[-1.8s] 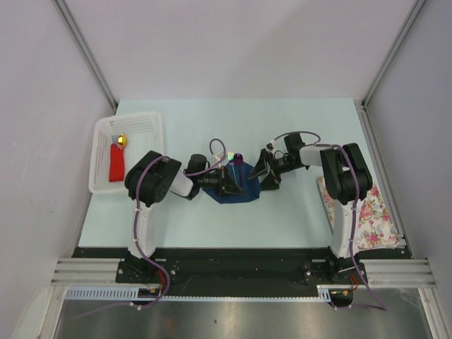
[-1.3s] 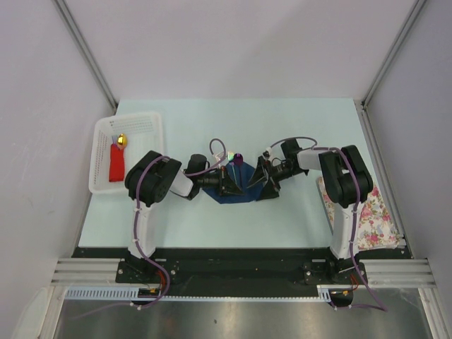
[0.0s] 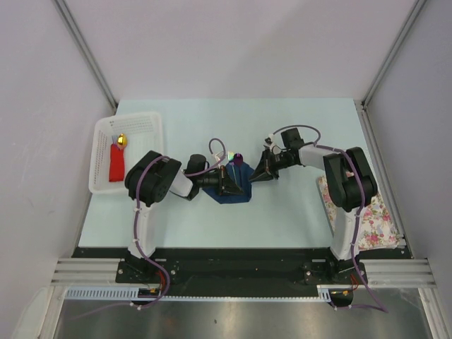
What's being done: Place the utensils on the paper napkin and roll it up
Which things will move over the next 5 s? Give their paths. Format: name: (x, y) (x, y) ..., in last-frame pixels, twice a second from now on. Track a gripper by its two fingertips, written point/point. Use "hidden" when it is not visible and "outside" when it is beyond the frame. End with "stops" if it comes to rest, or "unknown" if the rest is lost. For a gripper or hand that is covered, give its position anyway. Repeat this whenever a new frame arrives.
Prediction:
robot's left gripper: (243, 192)/(243, 192) (242, 190)/(242, 190) (232, 187)/(234, 185) (228, 194)/(230, 192) (228, 195)/(228, 195) (226, 194)/(228, 193) (220, 183)/(225, 179) (220, 183)/(226, 177) (220, 183)/(225, 178) (223, 182)/(223, 182) (221, 186)/(221, 186)
robot's right gripper: (249, 180)/(249, 180) (242, 185)/(242, 185) (240, 186)/(240, 186) (236, 185)/(236, 185) (232, 187)/(232, 187) (231, 188)/(231, 188) (226, 183)/(231, 188) (226, 182)/(231, 188) (227, 182)/(231, 187) (227, 183)/(231, 187) (230, 178)/(233, 182)

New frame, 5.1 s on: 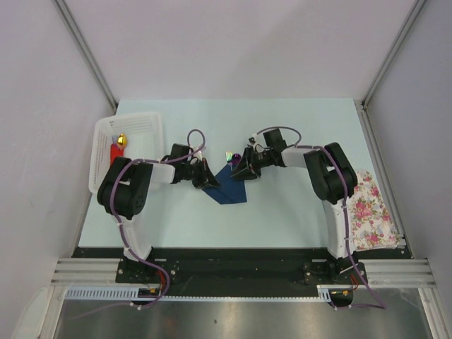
robot's left gripper: (220, 186)/(220, 186) (220, 186)/(220, 186) (220, 186)/(220, 186) (223, 176)/(227, 174) (232, 190)/(233, 189) (231, 190)/(231, 190) (231, 190)/(231, 190) (229, 186)/(232, 185) (233, 190)/(233, 190) (224, 190)/(227, 189) (198, 186)/(208, 182)

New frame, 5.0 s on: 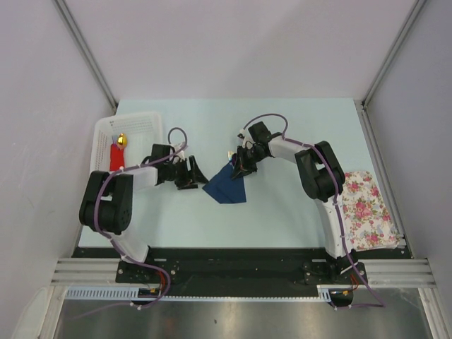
robot's left gripper: (198, 186)/(208, 182) (215, 184)/(223, 181) (222, 175)/(228, 173) (211, 189)/(214, 187) (227, 185)/(227, 185) (237, 191)/(237, 191) stops

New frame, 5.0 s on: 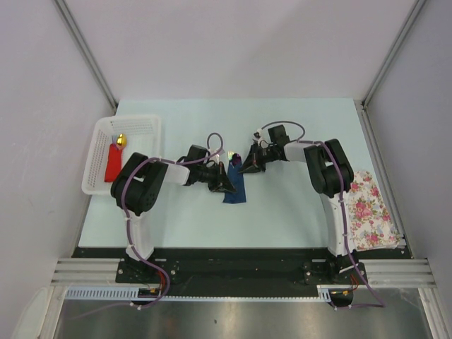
robot's left gripper: (236, 191)/(236, 191) (240, 187)/(240, 187) (246, 183)/(246, 183) (250, 186)/(250, 186) (251, 187)/(251, 187) (251, 188)/(251, 188) (251, 190)/(251, 190) (250, 191)/(251, 191) (249, 191)/(251, 190) (241, 181)/(243, 180) (244, 198)/(244, 198)
robot's right gripper: (238, 173)/(238, 173) (236, 175)/(236, 175) (236, 175)/(236, 175) (236, 175)/(236, 175) (237, 175)/(238, 175) (245, 170)/(248, 172) (242, 173)/(245, 175) (243, 180)/(247, 182) (247, 185)/(247, 185) stops

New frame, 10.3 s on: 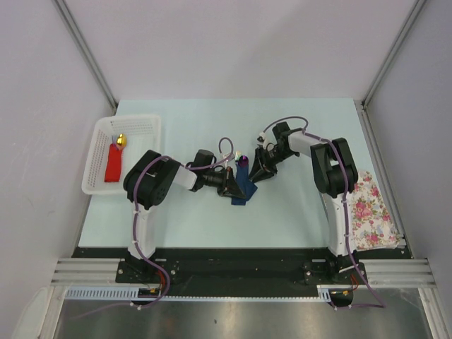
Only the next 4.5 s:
blue paper napkin: (243, 185) (243, 185) (243, 185) (244, 185) (244, 185) (243, 185) (241, 183) (237, 179) (234, 174) (232, 173)
iridescent fork: (238, 174) (238, 174) (238, 174) (238, 174) (238, 174) (238, 174) (237, 172) (232, 165) (228, 158) (224, 155)
purple spoon: (242, 177) (242, 177) (242, 177) (242, 177) (242, 177) (241, 176) (239, 175) (234, 168) (230, 162) (226, 160)
robot's left gripper: (245, 197)/(245, 197) (245, 197)/(245, 197) (245, 197)/(245, 197) (244, 197)/(244, 197) (244, 197)/(244, 197) (244, 197)/(244, 197) (229, 180)/(236, 178) (203, 150)/(216, 153) (192, 125)/(204, 145) (217, 157)/(218, 174)
robot's right gripper: (249, 180)/(252, 182) (249, 182)/(249, 182) (253, 182)/(253, 182) (253, 179)/(255, 180) (245, 171)/(252, 174) (244, 176)/(244, 176) (242, 172)/(242, 172) (237, 151)/(237, 151) (231, 140)/(231, 140) (230, 159)/(230, 159)

